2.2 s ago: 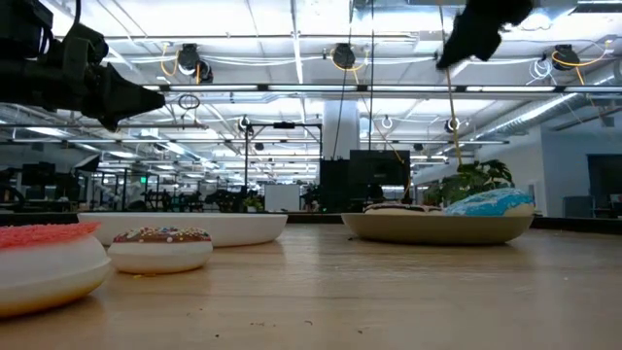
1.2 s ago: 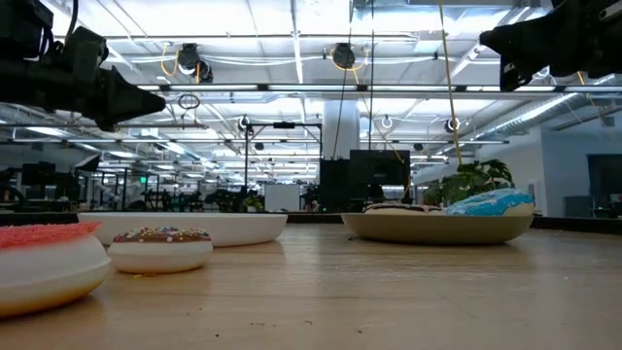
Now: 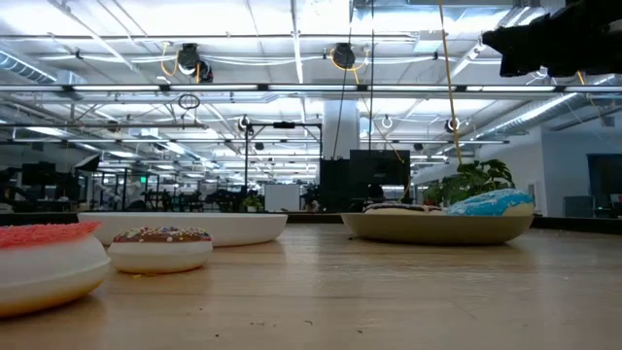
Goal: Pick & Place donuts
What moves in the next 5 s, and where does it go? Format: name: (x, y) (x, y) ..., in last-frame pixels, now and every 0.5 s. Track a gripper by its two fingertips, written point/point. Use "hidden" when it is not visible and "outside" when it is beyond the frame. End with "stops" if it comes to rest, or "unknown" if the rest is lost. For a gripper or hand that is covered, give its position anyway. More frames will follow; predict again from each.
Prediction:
white frosted donut: hidden hidden hidden hidden hidden hidden hidden hidden hidden (198, 157) (204, 215)
robot's left gripper: outside (14, 31)/outside outside outside outside outside outside outside (99, 79)/(98, 78) (215, 180)/(215, 180) (206, 238)/(205, 240)
robot's right gripper: (493, 38)/(493, 38) (492, 24)/(492, 24) (493, 39)/(493, 39) (493, 41)/(493, 41) (493, 41)/(493, 41) (493, 41)/(493, 41) stops

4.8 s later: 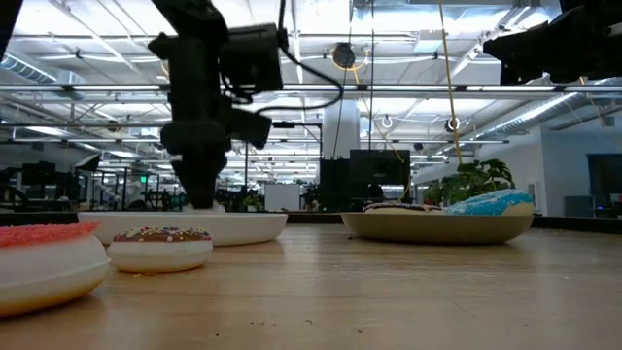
white frosted donut: (203, 213) (206, 217) (216, 219) stops
robot's left gripper: (208, 225)/(207, 225) (217, 215)/(215, 216) (217, 206)/(214, 206) (212, 127)/(211, 105) (192, 18)/(190, 9) outside outside outside outside (123, 42)/(112, 35) (49, 103)/outside

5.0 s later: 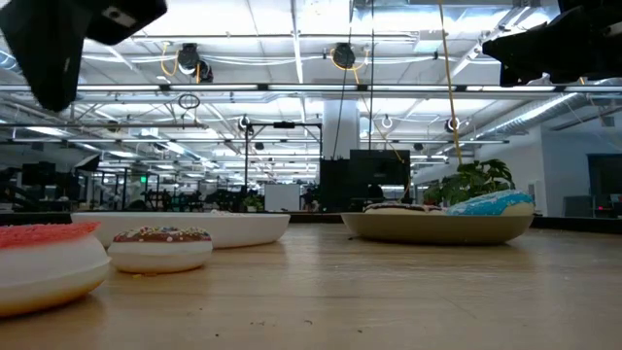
robot's left gripper: (49, 103)/outside (15, 190)/outside outside outside outside outside outside outside (141, 8)/(135, 3) (161, 132)/(156, 131) (150, 201)/(145, 202)

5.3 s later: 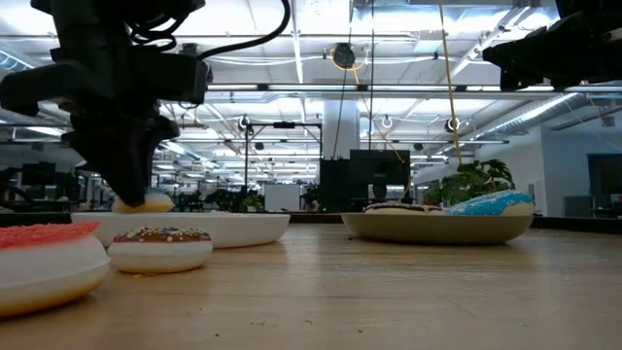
blue frosted round donut: (143, 202) (135, 209) (134, 218) (139, 225) stops
robot's left gripper: (145, 210)/(140, 210) (139, 214)/(134, 214) (143, 223)/(124, 224) (172, 171)/(154, 159) outside outside (234, 17)/(216, 1) (30, 78)/outside outside outside outside
robot's right gripper: (493, 54)/(493, 54) (493, 54)/(493, 54) (493, 55)/(493, 55) (493, 55)/(493, 55) (493, 55)/(493, 55) (493, 55)/(493, 55) (493, 55)/(493, 55) (493, 54)/(493, 54) (492, 38)/(492, 38) stops

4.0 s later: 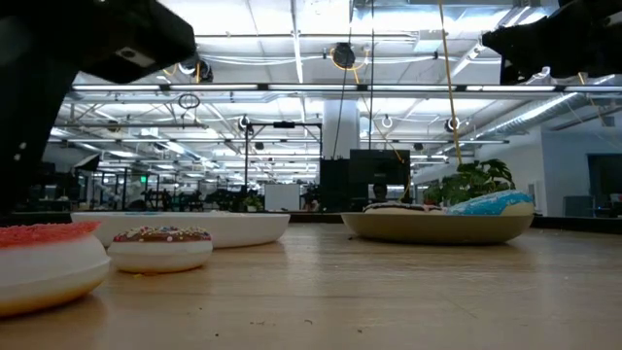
red frosted donut: (24, 269) (23, 270) (22, 270) (21, 270) (41, 2) hidden (195, 109) (183, 211) (183, 220) (183, 225) (185, 225)
robot's left gripper: outside outside outside outside outside outside (203, 126)/(201, 126) (180, 246)/(177, 247) (193, 219)/(175, 223) (208, 181)/(184, 178) (226, 12)/outside

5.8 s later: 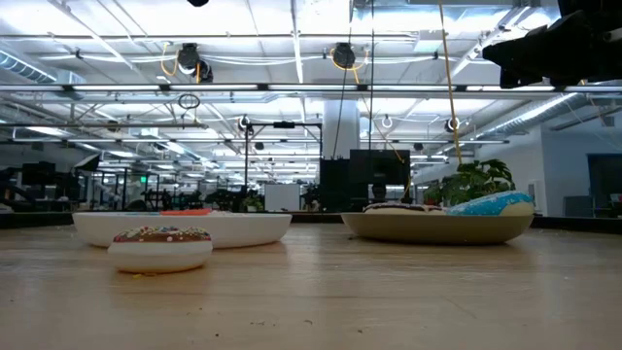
chocolate donut with sprinkles: (160, 250) (160, 250) (160, 250) (159, 250) (174, 209) (216, 106) (258, 2) (277, 105) (259, 206) (250, 222) (249, 225)
robot's left gripper: (207, 0)/outside outside (173, 153)/(140, 151) (164, 228)/(83, 251) (159, 264)/(108, 284) (137, 188)/(128, 189) outside (267, 105)/(265, 104) (252, 210)/(252, 210) (251, 227)/(243, 229) (253, 195)/(230, 198)

